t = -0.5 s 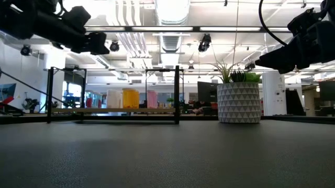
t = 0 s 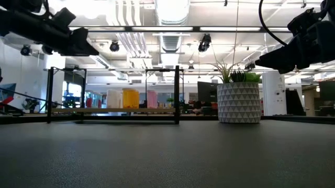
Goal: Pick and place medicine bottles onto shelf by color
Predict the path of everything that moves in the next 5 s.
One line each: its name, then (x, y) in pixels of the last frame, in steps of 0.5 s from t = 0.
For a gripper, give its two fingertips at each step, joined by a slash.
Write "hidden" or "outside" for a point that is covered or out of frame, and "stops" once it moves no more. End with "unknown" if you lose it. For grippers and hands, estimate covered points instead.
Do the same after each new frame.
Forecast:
left gripper: (99, 54)/(89, 55) (96, 58)/(88, 60) (94, 61)/(87, 66) (92, 64)/(86, 70) stops

